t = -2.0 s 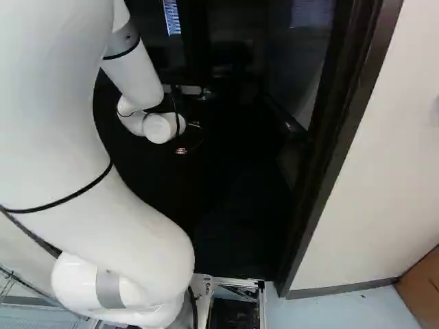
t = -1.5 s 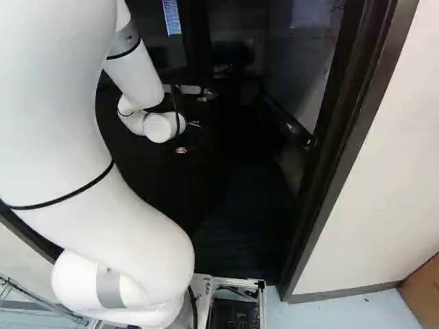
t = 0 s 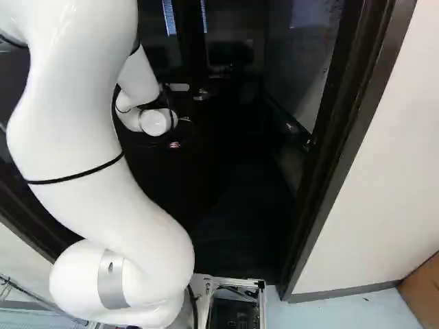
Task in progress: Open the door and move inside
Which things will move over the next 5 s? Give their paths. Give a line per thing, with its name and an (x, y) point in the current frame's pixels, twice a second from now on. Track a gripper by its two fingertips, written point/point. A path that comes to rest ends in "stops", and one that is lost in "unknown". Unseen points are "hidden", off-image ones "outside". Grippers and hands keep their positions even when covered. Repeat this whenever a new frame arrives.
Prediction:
dark brown door: (123, 117) (117, 117) (108, 116) (99, 116) (93, 116) (88, 116) (83, 116) (80, 117) stops
robot gripper: (178, 100)/(194, 101) (171, 99)/(187, 99) (163, 98)/(178, 97) (155, 98)/(170, 96) (147, 97)/(161, 95) (139, 97)/(153, 95) (131, 97)/(144, 95) (126, 98)/(139, 95) (123, 98)/(136, 95) (126, 99)/(138, 97) (128, 101)/(142, 98)

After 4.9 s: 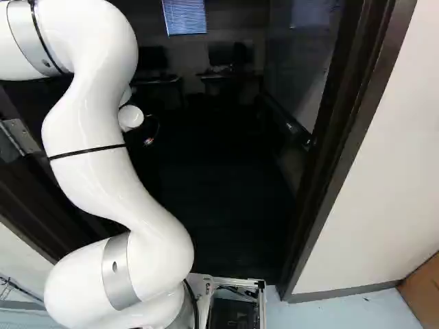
robot gripper: (128, 100)/(141, 97) (132, 104)/(146, 100) (137, 106)/(152, 104) (143, 109)/(159, 107) (149, 111)/(166, 110) (154, 114)/(172, 113) (159, 119)/(179, 118) (168, 127)/(189, 126) (181, 140)/(204, 140) (191, 149)/(215, 150) (193, 152)/(218, 152)

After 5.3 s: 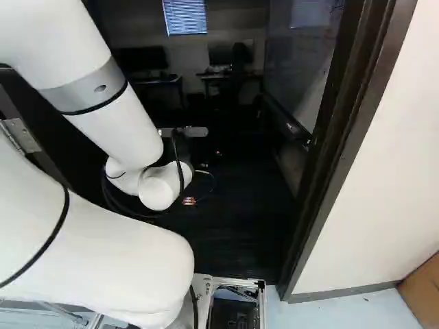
dark brown door: (78, 117) (78, 117) (75, 123) (71, 132) (67, 142) (61, 158) (57, 171) (54, 184) (50, 196) (43, 217) (35, 247)

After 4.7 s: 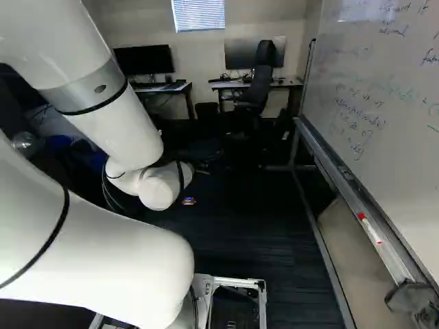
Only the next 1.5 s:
dark brown door: (40, 226) (32, 260) (29, 279) (29, 282)

